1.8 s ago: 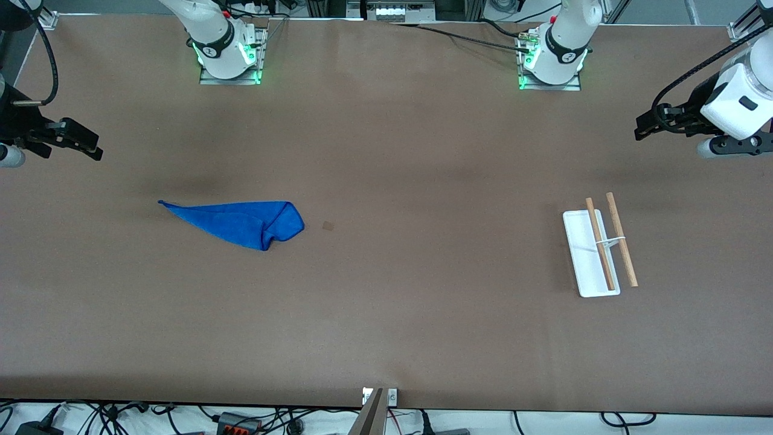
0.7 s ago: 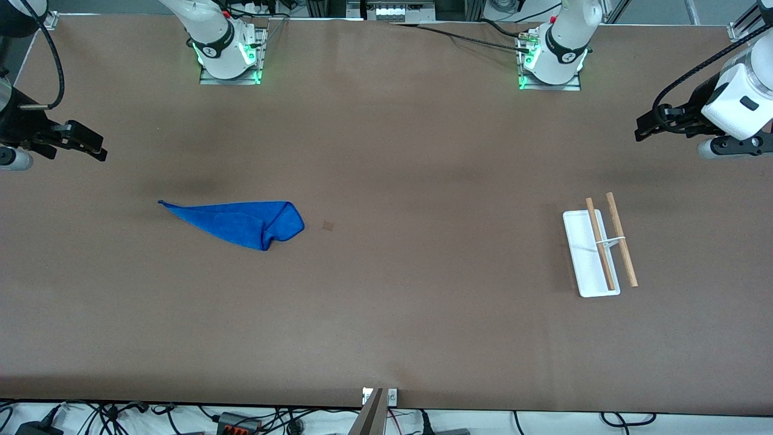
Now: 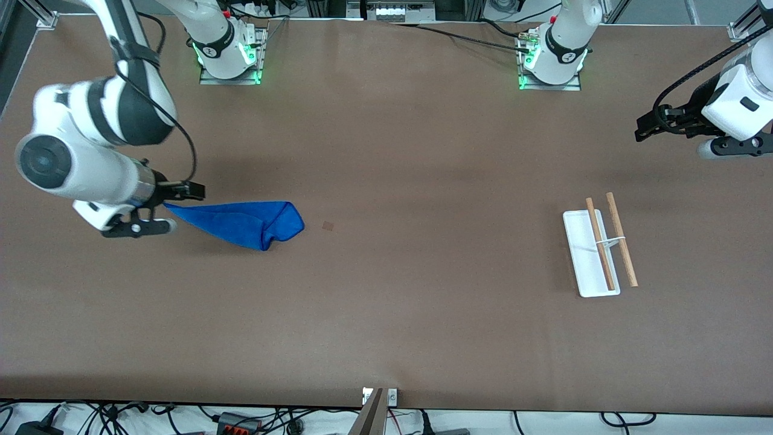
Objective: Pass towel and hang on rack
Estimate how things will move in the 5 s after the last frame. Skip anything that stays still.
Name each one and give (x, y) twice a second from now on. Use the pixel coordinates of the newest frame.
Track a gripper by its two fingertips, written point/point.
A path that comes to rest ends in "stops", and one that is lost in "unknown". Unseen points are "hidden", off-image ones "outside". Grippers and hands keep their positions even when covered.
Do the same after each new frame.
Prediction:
blue towel: (245, 222) (245, 222) (245, 222) (245, 222) (245, 222) (246, 222) (271, 224) (322, 230) (390, 222) (446, 207) (473, 199)
robot's left gripper: (638, 137)/(684, 134) (638, 137)/(684, 134) (638, 137)/(684, 134) (638, 137)/(684, 134) (638, 137)/(684, 134) (638, 137)/(684, 134) (637, 137)/(682, 134) (638, 137)/(683, 134) (639, 138)/(684, 136) (634, 157)/(675, 167) (626, 169)/(655, 196)
robot's right gripper: (162, 199)/(200, 197) (204, 211)/(238, 214) (219, 219)/(251, 224) (228, 224)/(260, 229) (241, 231)/(266, 233) (250, 232)/(261, 233) (256, 237)/(257, 237) (294, 216)/(295, 216) (383, 185)/(384, 185) (460, 165)/(461, 164) (488, 154)/(489, 154)

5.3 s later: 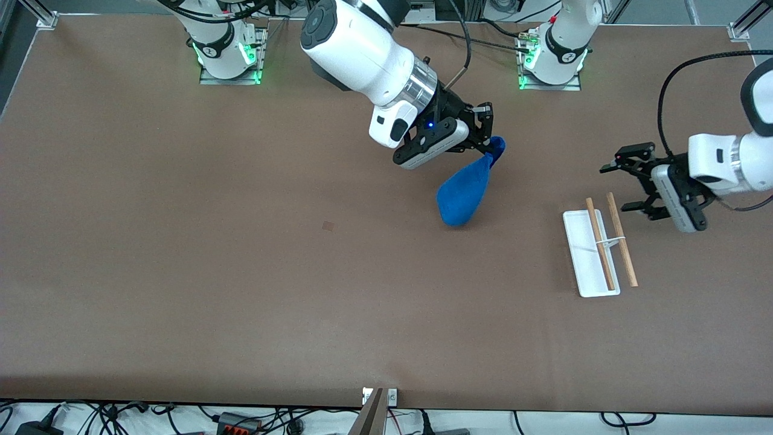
blue towel: (466, 190) (471, 194) (476, 198) (472, 195) (467, 192) (470, 194) (473, 197) (474, 216) (494, 228) (534, 234) (580, 238)
robot's left gripper: (602, 171)/(621, 206) (538, 191)/(544, 228) (504, 181)/(508, 216) (485, 170)/(485, 204) (470, 169)/(471, 203) (456, 179)/(456, 196) (459, 191)/(459, 192) (479, 206)/(479, 206) (509, 217)/(510, 217) (570, 217)/(570, 217) (625, 221)/(626, 222)
robot's right gripper: (490, 152)/(491, 152) (490, 152)/(491, 152) (490, 152)/(490, 152) (490, 152)/(491, 152) (490, 152)/(491, 152) (490, 152)/(491, 151) (490, 153)/(490, 153) (467, 173)/(483, 165) (351, 220)/(392, 213) (206, 230)/(251, 232) (115, 228)/(163, 235)

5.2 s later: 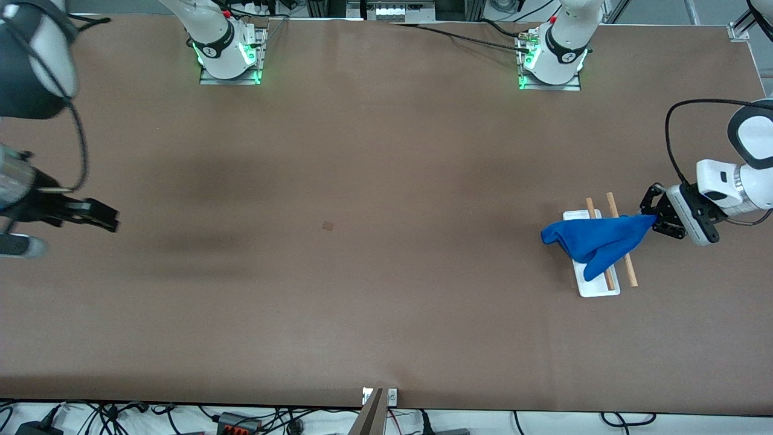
robot's left gripper: (630, 221)/(630, 222) (643, 234)/(644, 235) (643, 237)/(643, 238) (637, 237)/(639, 240) (635, 226)/(648, 248) (650, 218)/(667, 246) (690, 210)/(705, 242) (716, 181)/(737, 211) (680, 168)/(712, 185) (664, 158)/(702, 166) (643, 150)/(688, 151)
robot's right gripper: (66, 222)/(116, 227) (29, 196)/(80, 200) (18, 189)/(70, 193) (26, 183)/(77, 186) (39, 178)/(88, 181) (36, 176)/(86, 179) (38, 176)/(88, 179) (40, 177)/(89, 179) (41, 177)/(91, 179) stops

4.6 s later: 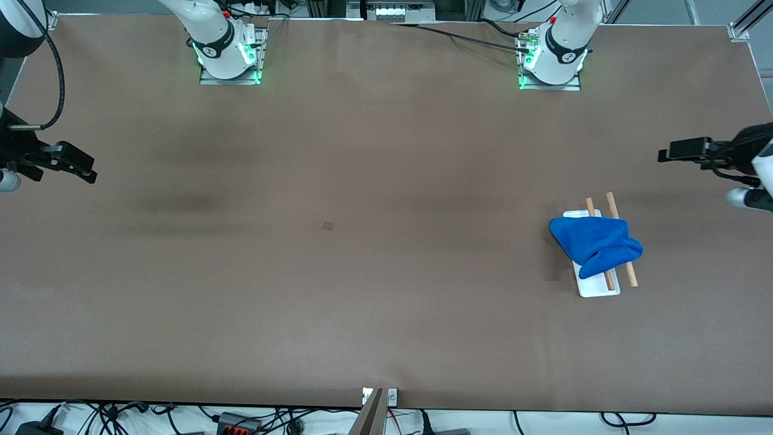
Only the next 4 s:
robot's left gripper: (660, 156)/(699, 164) (644, 150)/(690, 149) (649, 131)/(694, 122) (649, 132)/(695, 125) (649, 131)/(696, 128) stops

